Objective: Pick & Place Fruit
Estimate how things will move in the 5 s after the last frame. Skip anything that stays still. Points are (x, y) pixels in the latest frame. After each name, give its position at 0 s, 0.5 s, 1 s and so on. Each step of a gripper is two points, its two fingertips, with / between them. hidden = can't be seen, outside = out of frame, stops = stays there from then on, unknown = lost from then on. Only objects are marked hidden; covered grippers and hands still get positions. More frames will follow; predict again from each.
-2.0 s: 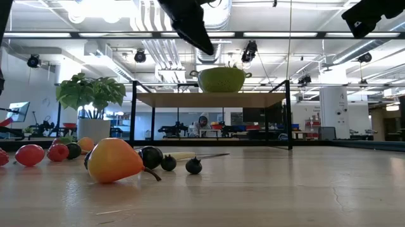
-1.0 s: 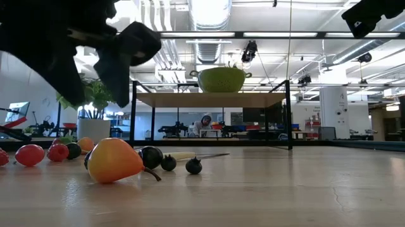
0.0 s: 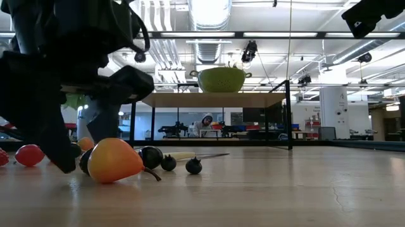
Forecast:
dark oval fruit: (92, 162) (122, 123) (152, 85) (183, 57) (216, 44) (227, 47) (214, 64) hidden hidden hidden hidden
robot's left gripper: (110, 158)/(72, 166) (103, 165)/(79, 170) (142, 114)/(132, 121) (195, 46)/(196, 54) (243, 32)/(246, 35) (226, 46)/(230, 47) (208, 69)/(213, 70) (207, 73)/(212, 73) (205, 50)/(210, 51) (209, 7)/(207, 1) (172, 15)/(149, 9)

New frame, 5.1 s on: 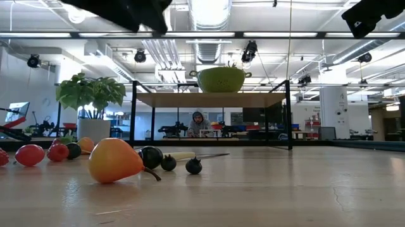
dark round plum: (150, 158) (150, 158) (150, 158) (148, 157) (144, 157) (145, 152) (145, 150) (151, 157) (157, 159) (158, 160) (163, 160)
dark blueberry: (168, 163) (168, 163) (168, 163) (168, 163) (168, 163) (168, 163) (174, 163) (184, 162) stops
robot's left gripper: (165, 32)/(140, 30) (163, 94)/(136, 100) (171, 133)/(143, 144) (162, 144)/(134, 154) (157, 148)/(137, 155) (153, 149)/(136, 155) (161, 130)/(146, 133) (159, 127)/(145, 129) (160, 141)/(139, 146) (162, 164)/(132, 174) (152, 164)/(141, 168)

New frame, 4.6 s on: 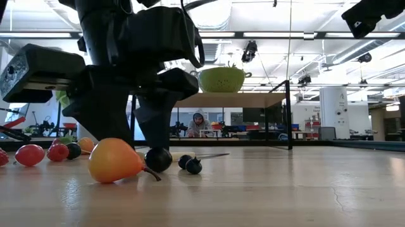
dark round plum: (158, 160) (164, 160) (169, 160) (174, 160) (175, 160) (176, 160) (176, 160) (175, 160) (174, 147) (177, 122) (197, 84)
dark blueberry: (185, 162) (186, 162) (187, 162) (187, 162) (187, 162) (186, 162) (186, 162) (185, 162) (177, 163) (166, 163) (167, 163)
robot's left gripper: (162, 162)/(133, 172) (150, 165)/(142, 168) (148, 161)/(148, 161) (157, 106)/(157, 106) (179, 104)/(164, 106) (186, 134)/(162, 141) (187, 152)/(164, 162) (184, 153)/(165, 162) (174, 152)/(158, 158) (188, 113)/(176, 118) (220, 53)/(216, 60)

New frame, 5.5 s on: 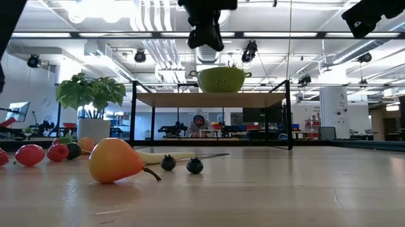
dark blueberry: (168, 163) (167, 163) (167, 163) (167, 163) (167, 163) (167, 163) (167, 163) (167, 163) (165, 164) (160, 165) (159, 165)
robot's left gripper: (219, 42)/(219, 48) (208, 67)/(210, 69) (205, 70)/(208, 73) (206, 59)/(209, 63) (225, 31)/(223, 29) (205, 52)/(190, 50) (186, 105)/(163, 108) (177, 139)/(155, 145) (174, 163)/(151, 172) (169, 167)/(158, 172) (167, 168)/(166, 168)

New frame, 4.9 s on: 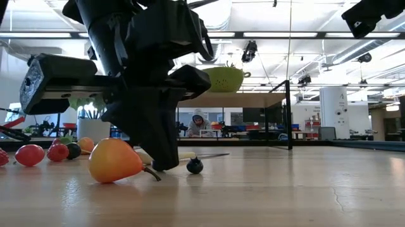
dark blueberry: (159, 165) (163, 158) (187, 114) (223, 35) (221, 32) (208, 50) hidden hidden hidden hidden hidden
robot's left gripper: (167, 168)/(166, 169) (171, 158)/(171, 158) (196, 117)/(196, 117) (235, 21)/(235, 21) (224, 32)/(224, 32) (212, 48)/(212, 48) (216, 69)/(216, 69) (214, 71)/(217, 70) (213, 54)/(216, 54) (229, 29)/(230, 25) (222, 31)/(218, 25)

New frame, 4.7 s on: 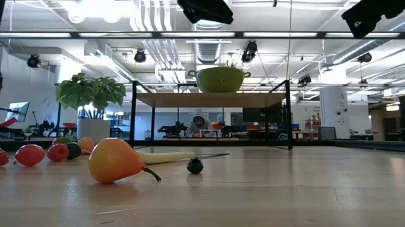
dark blueberry: (195, 166) (195, 166) (195, 166) (195, 166) (195, 166) (195, 166) (195, 166) (194, 165) (202, 148) (211, 102) (220, 57)
robot's left gripper: (230, 22)/(230, 17) (211, 47)/(204, 42) (196, 82)/(177, 80) (193, 128)/(165, 135) (207, 154)/(180, 166) (206, 167)/(183, 176) (201, 170)/(187, 175) (197, 171)/(191, 173) (213, 146)/(210, 147) (252, 85)/(252, 86) (237, 37)/(238, 37)

